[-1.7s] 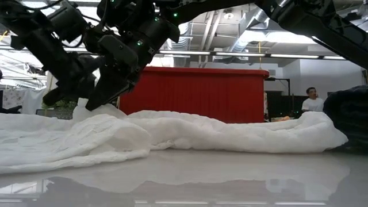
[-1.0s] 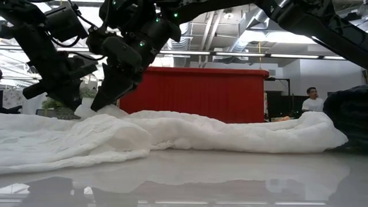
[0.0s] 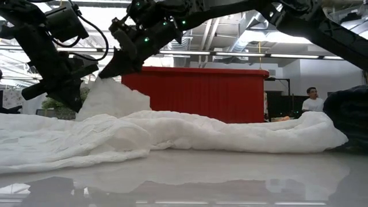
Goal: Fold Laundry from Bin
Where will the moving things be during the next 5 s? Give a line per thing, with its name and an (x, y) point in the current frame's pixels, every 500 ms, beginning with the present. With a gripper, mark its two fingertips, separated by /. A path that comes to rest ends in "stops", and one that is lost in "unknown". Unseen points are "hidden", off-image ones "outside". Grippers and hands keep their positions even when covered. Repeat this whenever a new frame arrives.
robot's left gripper: (82, 111)/(82, 111) (81, 112)/(81, 112) (84, 111)/(84, 111) (84, 111)/(84, 111) (94, 106)/(94, 106) (95, 104)/(95, 104) (97, 110)/(97, 110) (88, 128)/(88, 128) stops
robot's right gripper: (100, 78)/(100, 78) (108, 94)/(108, 94) (96, 104)/(97, 104) (100, 104)/(101, 105) (100, 102)/(102, 104) (98, 103)/(103, 106) (100, 105)/(104, 108) (104, 106)/(109, 108) (131, 94)/(133, 97) (127, 101)/(125, 100) (130, 112)/(129, 112)

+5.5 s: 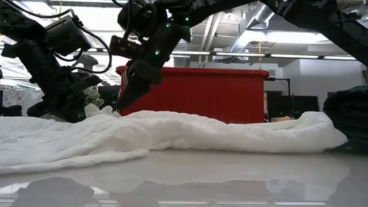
robot's right gripper: (117, 110)/(117, 108) (121, 126)/(122, 121) (123, 123)/(123, 122) (129, 113)/(129, 113) (138, 114)/(138, 114) (145, 116)/(147, 117) (149, 118)/(152, 119) (153, 111)/(158, 114) (126, 93)/(127, 94) (121, 93)/(121, 93) (123, 109)/(123, 109)

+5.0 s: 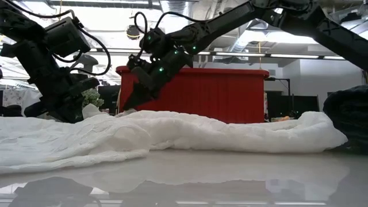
robot's left gripper: (83, 130)/(83, 130) (83, 130)/(83, 130) (84, 130)/(84, 130) (83, 130)/(83, 130) (84, 130)/(84, 130) (103, 97)/(103, 97) (96, 107)/(96, 107) (78, 131)/(78, 131) (100, 107)/(100, 107) (104, 12)/(104, 10) (83, 12)/(83, 12)
robot's right gripper: (123, 109)/(123, 109) (126, 121)/(127, 121) (125, 97)/(125, 97) (122, 115)/(122, 115) (129, 117)/(129, 117) (129, 97)/(129, 97) (136, 69)/(136, 70) (147, 70)/(147, 70) (226, 28)/(226, 29) outside outside/(352, 1)

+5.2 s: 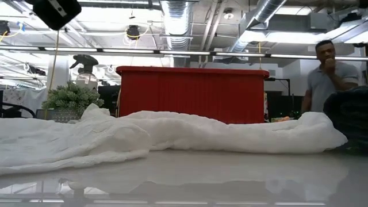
white garment: (147, 136) (147, 136) (147, 136) (147, 136) (149, 135) (147, 125) (145, 119) (147, 118) stops
robot's left gripper: outside outside outside outside outside (66, 75)/(66, 75) (107, 61)/(107, 61) (105, 69)/(105, 69) stops
robot's right gripper: outside outside/(358, 29) outside/(353, 26) outside/(347, 26) outside/(342, 25) (308, 19)/(295, 32) (303, 52)/(284, 59) (331, 93)/(301, 99) (299, 91)/(280, 96) (317, 127)/(296, 125) (329, 160)/(311, 154)

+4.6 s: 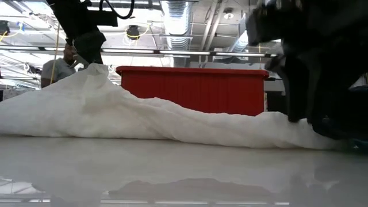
white garment: (148, 118) (148, 118) (153, 116) (158, 115) (161, 114) (158, 116) (157, 118) (160, 118) (164, 121) (167, 124) (168, 125)
dark folded garment: (347, 115) (349, 116) (345, 106) (341, 95) (337, 94) (341, 102) (344, 108) stops
robot's left gripper: (105, 72)/(105, 72) (105, 72)/(105, 72) (104, 72)/(104, 72) (103, 73)/(103, 73) (102, 68)/(102, 68) (101, 69)/(101, 69) (106, 67)/(106, 67) (111, 73)/(111, 73) (101, 90)/(101, 90) (106, 89)/(106, 89) (107, 88)/(107, 90)
robot's right gripper: (315, 134)/(295, 130) (323, 159)/(310, 154) (315, 141)/(315, 141) (289, 105)/(289, 105) (284, 93)/(284, 93) (328, 121)/(328, 122) (273, 110)/(273, 110) (281, 112)/(281, 113) (278, 104)/(278, 104) (274, 117)/(274, 118) (254, 90)/(254, 92)

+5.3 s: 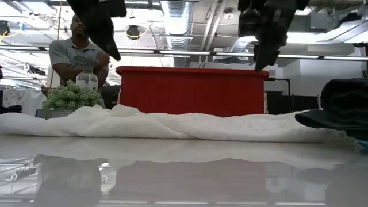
robot's left gripper: (120, 61)/(120, 60) (95, 58)/(90, 54) (86, 67)/(80, 62) (92, 55)/(85, 48) (86, 72)/(78, 65) (71, 112)/(65, 109) (59, 129)/(53, 128) (68, 113)/(62, 108) (81, 70)/(78, 64) (72, 49)/(69, 42) (69, 55)/(66, 50)
robot's right gripper: (257, 71)/(256, 75) (279, 84)/(275, 87) (288, 108)/(284, 109) (295, 115)/(290, 117) (297, 127)/(293, 127) (309, 143)/(306, 143) (325, 142)/(321, 141) (275, 77)/(274, 80) (190, 56)/(191, 59) (121, 70)/(122, 73) (125, 110)/(120, 104)

